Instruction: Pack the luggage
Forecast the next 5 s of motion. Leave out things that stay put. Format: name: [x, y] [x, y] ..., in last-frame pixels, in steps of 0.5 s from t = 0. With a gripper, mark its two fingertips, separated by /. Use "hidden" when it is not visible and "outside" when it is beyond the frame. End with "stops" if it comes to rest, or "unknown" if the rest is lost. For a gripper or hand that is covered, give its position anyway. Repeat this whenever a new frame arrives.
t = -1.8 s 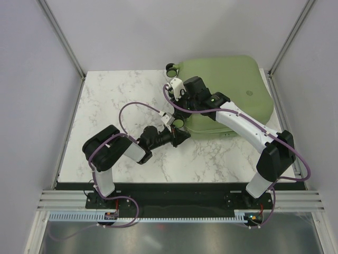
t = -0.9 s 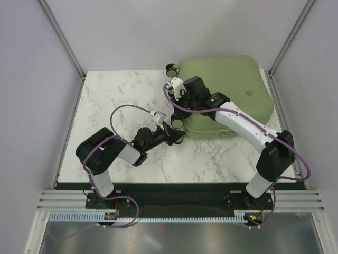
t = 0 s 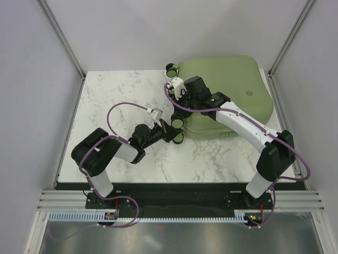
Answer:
green wheeled suitcase: [223, 97] [224, 97] [224, 98] [225, 99] [225, 99] [226, 100] [226, 101] stops
robot's left gripper: [181, 128]/[181, 128] [166, 117]/[166, 117] [172, 127]/[175, 128] [182, 132]/[183, 135] [191, 135]/[193, 142] [194, 139]/[200, 145] [204, 142]/[207, 146] [204, 143]/[210, 147] [171, 109]/[179, 110] [156, 88]/[168, 89] [172, 90]/[182, 93]
robot's right gripper: [176, 115]/[177, 113] [178, 117]/[180, 116] [187, 126]/[188, 126] [195, 134]/[195, 134] [194, 134]/[194, 134] [194, 133]/[194, 133] [198, 132]/[208, 129] [203, 131]/[217, 130] [206, 129]/[221, 131] [201, 139]/[217, 145] [207, 142]/[225, 150]

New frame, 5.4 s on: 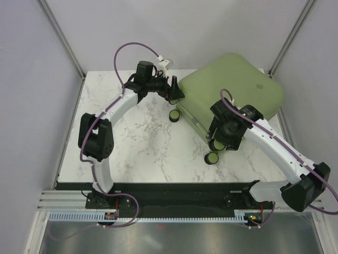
green wheeled suitcase: [228, 103] [218, 102] [207, 101] [191, 99] [182, 98] [182, 97] [181, 97] stops
robot's left gripper: [175, 92]/[184, 96] [174, 97]/[179, 100] [160, 110]/[166, 113] [148, 122]/[156, 122] [136, 121]/[149, 121] [174, 123]/[186, 125] [191, 128]/[202, 130] [202, 135]/[214, 135] [207, 134]/[220, 134] [206, 134]/[219, 135] [208, 133]/[222, 133]
robot's right gripper: [210, 141]/[226, 148] [211, 144]/[223, 148] [212, 146]/[224, 147] [210, 141]/[222, 138] [205, 135]/[216, 132] [197, 128]/[214, 126] [220, 122]/[238, 124] [225, 137]/[240, 143] [217, 135]/[230, 140] [210, 136]/[221, 139] [210, 131]/[216, 132]

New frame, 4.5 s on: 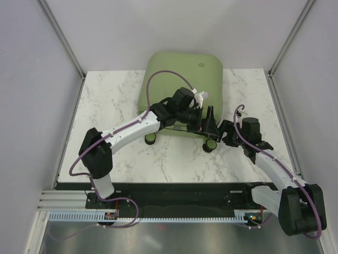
robot's left gripper: [206, 134]/[219, 135] [208, 133]/[222, 133] [210, 131]/[224, 132] [213, 129]/[226, 130] [216, 126]/[229, 126] [215, 126]/[229, 125] [213, 122]/[227, 121] [215, 120]/[230, 117] [215, 119]/[230, 116] [197, 117]/[212, 115] [198, 118]/[210, 118]
robot's right gripper: [210, 136]/[221, 139] [210, 131]/[216, 132] [213, 132]/[213, 132] [218, 132]/[218, 132] [231, 132]/[234, 133] [233, 120]/[235, 121] [225, 116]/[227, 117] [225, 117]/[227, 118] [226, 116]/[229, 117] [219, 116]/[223, 117] [212, 118]/[215, 119]

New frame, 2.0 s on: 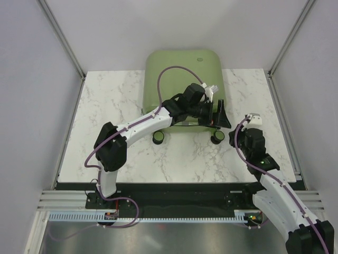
robot's left gripper: [216, 126]/[229, 126] [215, 126]/[229, 125] [213, 122]/[227, 121] [215, 120]/[230, 117] [215, 119]/[230, 117] [198, 117]/[213, 115] [197, 118]/[209, 117] [206, 117]/[216, 116] [207, 115]/[216, 111] [205, 114]/[214, 110] [199, 115]/[212, 111]
robot's right gripper: [230, 133]/[232, 133] [234, 121]/[236, 122] [225, 116]/[228, 116] [225, 117]/[227, 118] [226, 116]/[230, 117] [220, 116]/[224, 117] [212, 118]/[215, 119] [208, 122]/[211, 123] [209, 123]/[213, 124] stops

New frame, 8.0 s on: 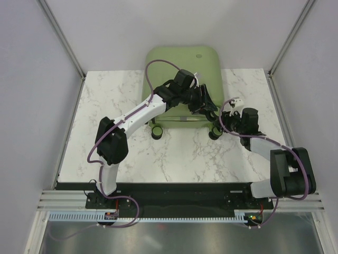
robot's left gripper: [209, 113]/[216, 109] [208, 111]/[215, 108] [208, 111]/[215, 107] [208, 110]/[216, 106] [208, 109]/[215, 105] [206, 109]/[214, 105] [207, 109]/[213, 105] [207, 109]/[214, 104] [208, 108]/[215, 104] [207, 106]/[215, 100] [193, 101]/[201, 93]
robot's right gripper: [213, 123]/[220, 121] [213, 121]/[215, 120] [217, 119]/[217, 119] [218, 120]/[218, 120] [216, 120]/[216, 120] [215, 120]/[215, 120] [215, 120]/[215, 120] [206, 123]/[206, 123] [197, 124]/[197, 124] [187, 123]/[187, 123] [178, 123]/[178, 123]

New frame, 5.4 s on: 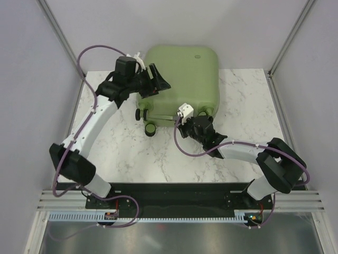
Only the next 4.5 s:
green wheeled suitcase: [179, 87] [179, 87] [179, 87] [180, 87] [188, 87] [195, 87] [198, 86] [201, 86] [203, 85] [205, 84]
robot's left gripper: [159, 92]/[170, 86] [131, 111]/[145, 107] [139, 112]/[146, 111] [142, 113]/[148, 110] [155, 115]/[161, 112] [169, 117]/[175, 113] [178, 118]/[184, 113] [184, 118]/[190, 113] [190, 118]/[196, 112] [193, 117]/[199, 111]
robot's right gripper: [174, 124]/[174, 124] [173, 124]/[173, 124] [173, 124]/[173, 124] [173, 124]/[173, 124] [173, 124]/[173, 124] [177, 126]/[177, 126] [184, 127]/[184, 127] [186, 127]/[186, 127] [191, 127]/[191, 127] [193, 127]/[193, 127]

